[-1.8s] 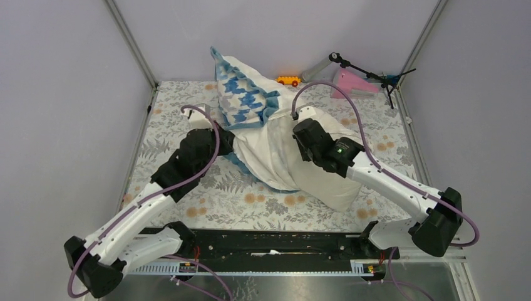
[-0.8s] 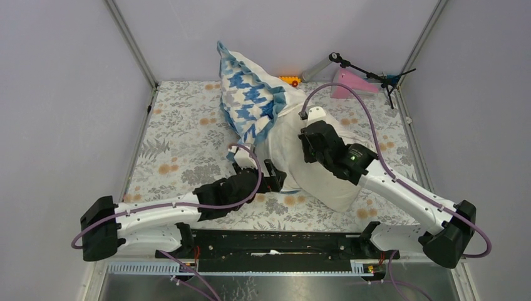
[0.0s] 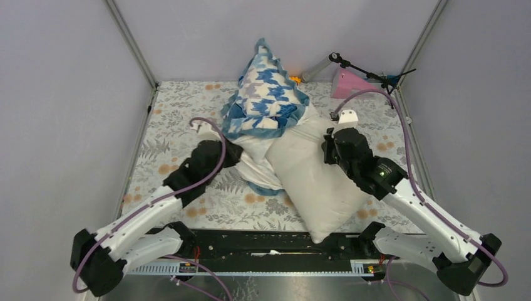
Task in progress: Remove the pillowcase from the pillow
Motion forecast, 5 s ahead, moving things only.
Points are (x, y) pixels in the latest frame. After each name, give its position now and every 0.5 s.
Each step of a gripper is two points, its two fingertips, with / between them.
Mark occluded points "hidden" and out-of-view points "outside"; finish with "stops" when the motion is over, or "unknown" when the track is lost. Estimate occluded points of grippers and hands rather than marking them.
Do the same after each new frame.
white pillow: (299, 158) (290, 166) (288, 165) (288, 162) (294, 151) (295, 154) (295, 155) (295, 155) (297, 154) (299, 157) (297, 165)
blue and white pillowcase: (263, 121) (247, 138) (241, 138) (238, 142) (243, 153) (238, 159) (236, 157) (236, 156) (238, 141) (237, 134) (235, 137)
robot's left gripper: (241, 147)/(242, 147) (230, 146)/(231, 146) (240, 150)/(240, 150) (239, 150)/(240, 150) (229, 150)/(230, 150) (222, 153)/(229, 149) (255, 168)/(274, 169) (272, 187)/(294, 184) (266, 175)/(267, 175) (223, 160)/(224, 159) (235, 164)/(235, 164)
robot's right gripper: (325, 144)/(325, 144) (313, 144)/(321, 143) (285, 145)/(309, 136) (275, 179)/(295, 166) (324, 148)/(324, 148) (316, 152)/(316, 152) (316, 151)/(316, 151) (316, 151)/(316, 151) (318, 149)/(318, 149) (326, 144)/(326, 144) (312, 138)/(330, 137)

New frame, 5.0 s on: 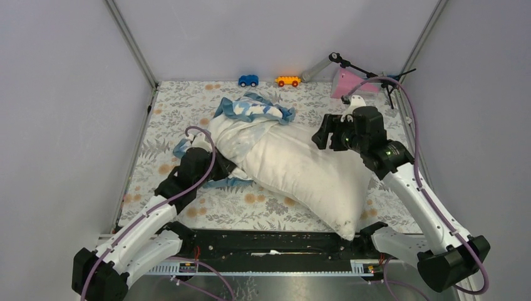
white pillow: (297, 165) (296, 165) (295, 165) (295, 166) (297, 162) (303, 160) (307, 162) (312, 163) (314, 163) (314, 164) (318, 162)
blue and white pillowcase: (235, 137) (235, 137) (233, 137) (232, 136) (239, 138) (246, 140) (248, 142) (250, 146) (250, 149) (250, 151) (245, 165)
robot's left gripper: (235, 164)/(235, 164) (235, 164)/(235, 164) (231, 165)/(232, 165) (231, 165)/(232, 165) (225, 166)/(226, 166) (226, 164)/(227, 164) (219, 164)/(219, 164) (213, 152)/(230, 147) (246, 137)/(271, 142) (254, 134)/(276, 140) (236, 138)/(238, 138)
robot's right gripper: (312, 138)/(330, 137) (265, 167)/(285, 152) (270, 168)/(291, 154) (265, 171)/(284, 155) (285, 161)/(285, 161) (313, 152)/(313, 152) (322, 154)/(322, 154) (321, 153)/(321, 153) (318, 155)/(318, 155) (316, 157)/(316, 157) (332, 155)/(332, 155)

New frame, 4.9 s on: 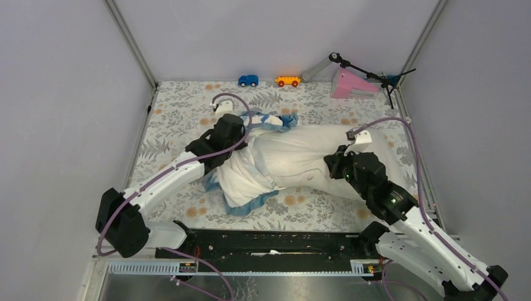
white pillow: (317, 161) (323, 164) (344, 170) (334, 176) (330, 179) (327, 178) (316, 173) (306, 173) (300, 172) stops
blue and white pillowcase: (246, 164) (245, 170) (277, 159) (271, 157) (267, 157) (263, 161) (251, 165) (242, 173) (234, 176) stops
robot's left gripper: (238, 136)/(241, 136) (222, 143)/(223, 142) (180, 152)/(180, 152) (208, 144)/(222, 136) (270, 147)/(293, 156) (271, 143)/(294, 152) (242, 146)/(244, 146) (226, 155)/(228, 153) (221, 159)/(223, 157) (222, 153)/(223, 152) (223, 153)/(225, 152)
robot's right gripper: (327, 156)/(327, 156) (339, 157)/(339, 157) (360, 154)/(360, 154) (316, 156)/(336, 152) (308, 155)/(331, 150) (322, 156)/(347, 156) (326, 154)/(326, 154) (334, 154)/(334, 154) (328, 157)/(330, 157) (295, 150)/(318, 144) (285, 167)/(304, 159)

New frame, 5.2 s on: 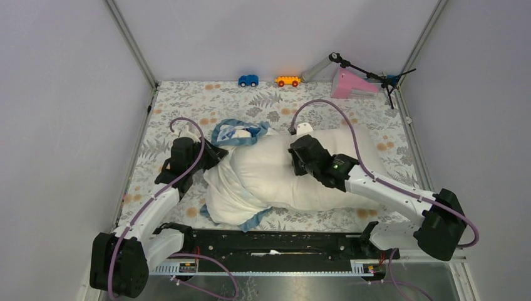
white pillow: (299, 170) (310, 169) (312, 170) (308, 168) (303, 164) (306, 157) (309, 154) (314, 153) (314, 152) (330, 152) (340, 139)
blue and white pillowcase: (235, 175) (246, 176) (248, 178) (242, 180) (230, 180) (233, 166) (237, 158) (241, 156) (241, 156) (236, 162) (229, 157)
robot's left gripper: (224, 153)/(226, 151) (229, 155)/(230, 154) (225, 156)/(227, 154) (219, 160)/(220, 158) (217, 152)/(226, 145) (239, 136)/(241, 134) (242, 118)/(259, 112) (225, 165)/(247, 159) (229, 169)/(236, 166) (219, 166)/(221, 165) (201, 167)/(203, 165)
robot's right gripper: (295, 162)/(295, 162) (319, 155)/(319, 155) (333, 155)/(333, 155) (336, 156)/(336, 156) (324, 149)/(340, 148) (278, 183)/(295, 164) (278, 176)/(298, 161) (278, 172)/(297, 162) (288, 166)/(288, 166) (330, 146)/(330, 146) (369, 130)/(369, 130)

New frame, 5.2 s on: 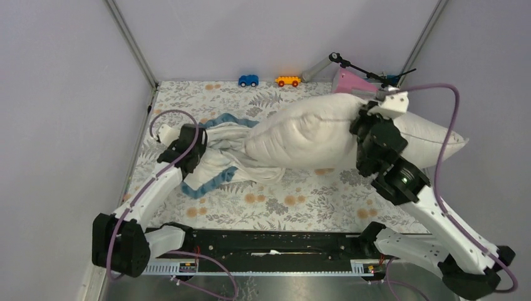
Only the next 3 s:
white pillow: (344, 133) (306, 107) (289, 119) (289, 118) (290, 117) (294, 117) (295, 116)
blue and white pillowcase: (227, 155) (178, 125) (173, 122) stops
robot's left gripper: (196, 149)/(198, 148) (164, 116)/(173, 93) (186, 145)/(202, 130) (181, 150)/(201, 140) (181, 149)/(204, 144) (181, 145)/(204, 140) (181, 144)/(203, 139)
robot's right gripper: (365, 104)/(365, 104) (295, 75)/(322, 71) (313, 127)/(337, 126) (334, 139)/(358, 140) (341, 135)/(364, 139) (345, 132)/(368, 136) (345, 132)/(368, 135)

